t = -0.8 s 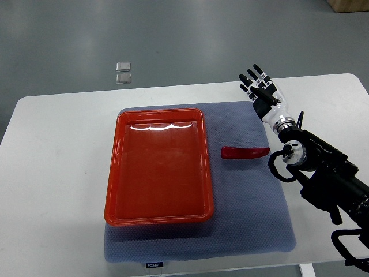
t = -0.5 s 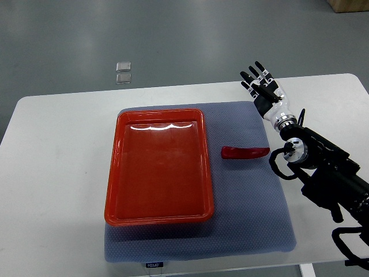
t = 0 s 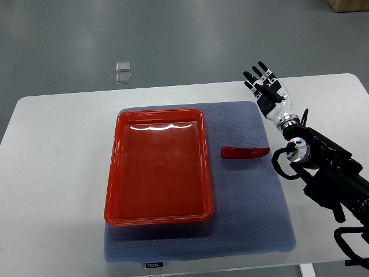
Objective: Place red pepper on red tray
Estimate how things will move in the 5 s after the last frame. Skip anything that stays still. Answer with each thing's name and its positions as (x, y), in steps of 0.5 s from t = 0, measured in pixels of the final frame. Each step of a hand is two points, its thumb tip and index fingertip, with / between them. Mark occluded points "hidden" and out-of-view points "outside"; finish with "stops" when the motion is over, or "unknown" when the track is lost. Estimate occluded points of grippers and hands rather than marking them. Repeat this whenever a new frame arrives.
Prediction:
red pepper: (245, 153) (245, 153) (245, 153) (245, 153) (245, 154) (245, 155) (244, 156) (244, 144) (204, 124) (159, 163) (155, 171)
black and white robot hand: (257, 87)/(260, 62) (253, 82)/(257, 52) (249, 77)/(253, 41) (255, 124)/(238, 91) (253, 153)/(229, 127) (246, 160)/(226, 141) (238, 167)/(224, 156) (237, 155)/(223, 145) (199, 135)/(183, 124) (157, 172)/(140, 162) (157, 172)/(133, 150)

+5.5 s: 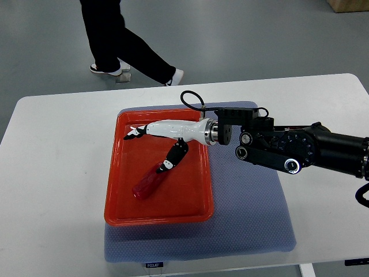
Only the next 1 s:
black and white robot hand: (157, 171)/(125, 138) (207, 127)/(189, 97) (257, 83)/(254, 56)

